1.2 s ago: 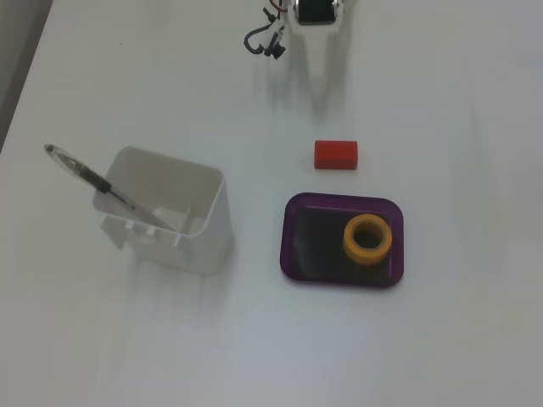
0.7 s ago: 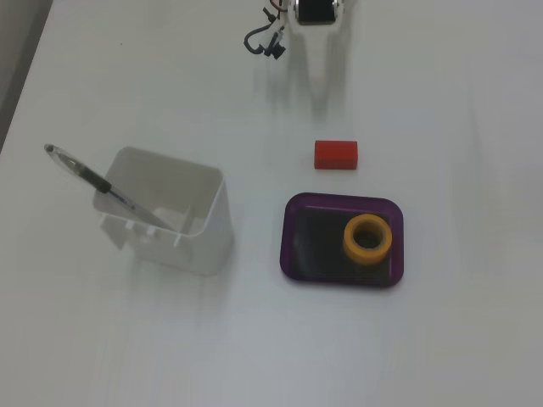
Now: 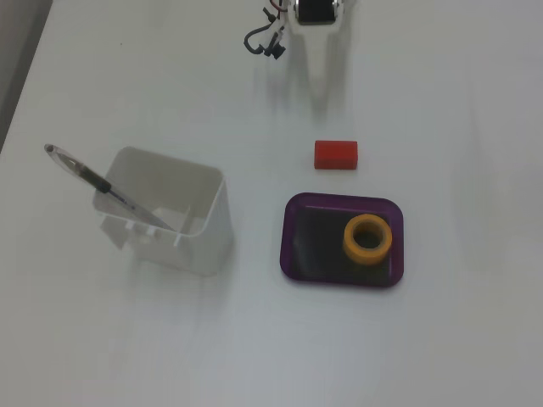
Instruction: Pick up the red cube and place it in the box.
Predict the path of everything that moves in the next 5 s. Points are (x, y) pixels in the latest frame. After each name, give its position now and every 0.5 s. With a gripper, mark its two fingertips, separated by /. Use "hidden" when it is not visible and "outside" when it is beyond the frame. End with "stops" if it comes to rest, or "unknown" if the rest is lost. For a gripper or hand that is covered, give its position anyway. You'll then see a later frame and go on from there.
red block: (336, 155) (336, 155) (336, 155) (336, 155) (336, 155) (337, 158) (342, 170) (332, 194) (312, 219) (313, 216) (319, 230)
gripper: (316, 101)/(316, 102) (316, 98)/(316, 98) (319, 68)/(318, 67) (367, 122)/(374, 141) (326, 144)/(328, 165) (332, 147)/(335, 166) (335, 163)/(336, 168) (341, 202)/(342, 207) (312, 220)/(312, 225) (314, 218)/(314, 223) (313, 215)/(313, 228)

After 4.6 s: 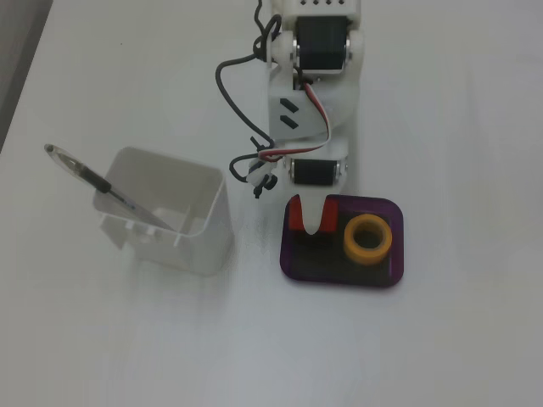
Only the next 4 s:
red block: (313, 215) (321, 234) stops
gripper: (313, 215)/(314, 220) (313, 211)/(313, 226) (314, 121)/(314, 132) (315, 5)/(315, 9) (313, 79)/(313, 78) (318, 94)/(315, 99) stops

